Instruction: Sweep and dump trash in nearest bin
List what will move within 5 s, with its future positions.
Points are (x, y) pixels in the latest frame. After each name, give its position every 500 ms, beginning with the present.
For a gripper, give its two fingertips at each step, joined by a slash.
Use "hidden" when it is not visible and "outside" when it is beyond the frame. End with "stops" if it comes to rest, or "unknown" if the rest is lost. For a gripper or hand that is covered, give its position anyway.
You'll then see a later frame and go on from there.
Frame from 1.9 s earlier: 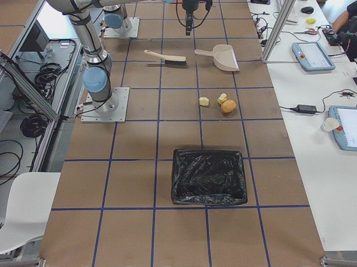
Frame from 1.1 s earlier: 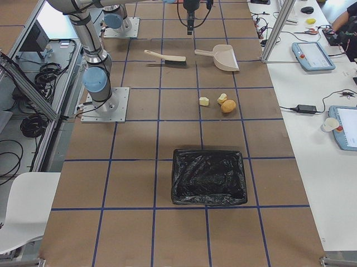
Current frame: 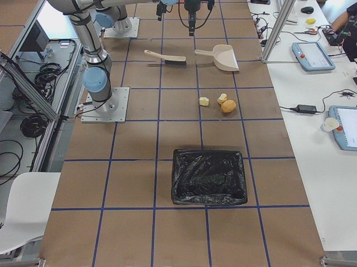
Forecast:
beige hand brush with black bristles: (168, 58) (168, 58) (168, 58) (168, 58) (168, 58) (168, 58) (168, 58) (168, 58) (168, 58) (169, 52) (170, 45)
robot's left gripper: (165, 13)/(161, 20) (161, 31)/(157, 39) (157, 44)/(153, 53) (155, 49)/(150, 57) (156, 50)/(150, 57) (156, 53)/(151, 59) (156, 54)/(152, 59) (156, 54)/(152, 58) (155, 54)/(152, 58) (154, 55)/(153, 57) (152, 48)/(150, 50)
robot's right gripper: (191, 24)/(191, 36) (192, 24)/(192, 36) (192, 25)/(192, 36) (191, 25)/(191, 37) (189, 30)/(189, 42) (190, 31)/(189, 43) (190, 31)/(190, 42) (191, 31)/(191, 42) (191, 31)/(191, 42) (191, 31)/(191, 42) (196, 32)/(197, 43)

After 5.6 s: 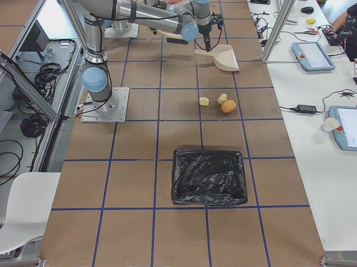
beige hand brush with black bristles: (171, 36) (176, 26) (181, 19) (183, 16) (185, 16) (187, 16) (191, 20) (199, 30) (208, 46) (208, 58) (206, 69)
beige dustpan: (222, 57) (222, 57) (222, 57) (225, 58) (230, 65) (236, 71) (236, 89) (227, 111) (217, 128) (216, 130) (219, 128)
robot's left gripper: (156, 33)/(155, 35) (165, 25)/(164, 27) (169, 17)/(168, 19) (169, 14)/(169, 16) (169, 13)/(169, 16) (170, 15)/(171, 17) (177, 18)/(177, 20) (184, 29)/(185, 30) (193, 44)/(194, 46) (192, 65)/(192, 67) (187, 77)/(188, 79)
robot's right gripper: (207, 40)/(208, 51) (204, 47)/(205, 56) (204, 51)/(205, 59) (206, 52)/(207, 55) (216, 50)/(218, 53) (219, 62)/(223, 66) (217, 90)/(222, 93) (214, 128)/(220, 130) (217, 141)/(223, 142) (224, 140)/(230, 140) (225, 138)/(231, 138)

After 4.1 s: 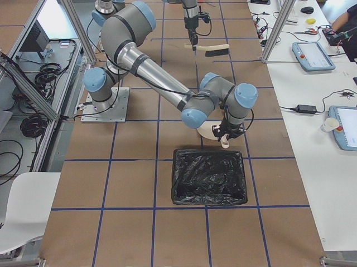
beige hand brush with black bristles: (210, 49) (208, 60) (206, 71) (204, 83) (203, 85) (203, 87) (203, 89) (205, 92) (207, 95) (209, 97) (209, 97)
beige dustpan: (214, 131) (217, 129) (219, 127) (222, 125) (222, 125) (222, 124) stops
robot's left gripper: (194, 48)/(195, 49) (191, 69)/(192, 71) (186, 79)/(187, 82) (188, 82)/(188, 85) (191, 85)/(192, 87) (187, 89)/(189, 91) (184, 91)/(186, 93) (185, 94)/(187, 96) (187, 96)/(189, 98) (191, 99)/(192, 101) (192, 98)/(194, 100)
robot's right gripper: (219, 140)/(225, 141) (224, 139)/(231, 139) (225, 138)/(231, 138) (224, 138)/(230, 138) (224, 137)/(230, 138) (223, 137)/(229, 138) stops

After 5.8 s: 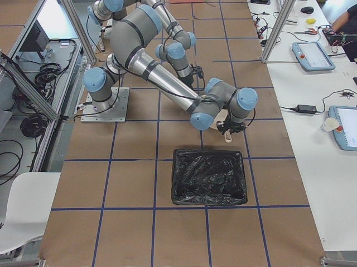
beige hand brush with black bristles: (211, 98) hidden hidden hidden hidden (212, 95) (213, 94) (215, 89) (216, 81) (217, 74) (219, 71)
beige dustpan: (223, 120) (224, 116) (226, 112) (226, 109) (226, 109) (226, 109) (226, 109) (226, 109) stops
robot's left gripper: (195, 100)/(196, 102) (196, 102)/(197, 104) (195, 102)/(195, 104) (194, 100)/(194, 102) (193, 98)/(193, 101) (193, 97)/(193, 100) (196, 93)/(196, 96) (200, 90)/(200, 93) (203, 82)/(203, 85) (202, 69)/(203, 71) (203, 71)/(203, 73)
robot's right gripper: (224, 132)/(229, 133) (224, 127)/(230, 127) (225, 123)/(231, 123) (226, 121)/(232, 121) stops

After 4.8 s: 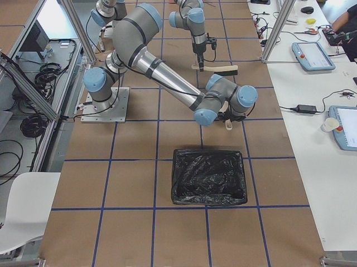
beige hand brush with black bristles: (218, 70) (221, 74) (221, 76) (221, 77) (221, 79) (221, 81) (220, 79) (218, 77) (216, 75) (215, 58) (200, 50)
beige dustpan: (226, 108) (228, 104) (228, 103) (228, 103) (228, 101) (229, 100) (229, 100) (229, 101) (229, 101) (230, 107) (225, 134)
robot's left gripper: (202, 68)/(202, 71) (205, 73)/(206, 76) (206, 75)/(206, 78) (204, 79)/(204, 81) (203, 81)/(203, 83) (204, 83)/(205, 86) (200, 87)/(201, 90) (197, 87)/(197, 89) (198, 80)/(198, 83) (202, 62)/(202, 65) (187, 49)/(188, 51)
robot's right gripper: (224, 121)/(230, 121) (225, 117)/(230, 117) (225, 117)/(230, 117) (225, 116)/(230, 116) (225, 116)/(230, 116) (225, 114)/(230, 114) (225, 112)/(231, 112) (225, 112)/(231, 112) (225, 113)/(230, 113) (224, 118)/(229, 119) (213, 144)/(219, 147)

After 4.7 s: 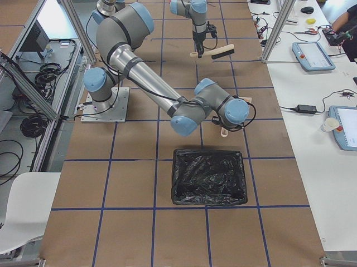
beige hand brush with black bristles: (215, 52) (192, 49) (185, 51) (179, 52) (174, 54) (173, 55) stops
beige dustpan: (230, 110) (223, 145) (220, 161) (218, 175) (217, 182) (221, 156) (219, 122) (219, 91) (227, 76) (231, 62) (225, 58)
orange-brown bread roll: hidden (231, 146) hidden hidden hidden (219, 166) stops
robot's left gripper: (200, 56)/(201, 59) (179, 49)/(180, 51) (163, 54)/(163, 56) (161, 54)/(160, 56) (160, 52)/(159, 54) (159, 53)/(159, 56) (159, 54)/(159, 57) (160, 51)/(159, 58) (164, 45)/(164, 53) (173, 32)/(175, 40) (180, 13)/(180, 20)
robot's right gripper: (223, 123)/(229, 124) (205, 156)/(212, 159) (191, 186)/(198, 190) (196, 195)/(205, 198) (212, 189)/(221, 191) (211, 158)/(220, 161) (200, 113)/(206, 116) (197, 84)/(200, 89) (207, 69)/(209, 74) (213, 57)/(215, 61) (208, 52)/(210, 55)

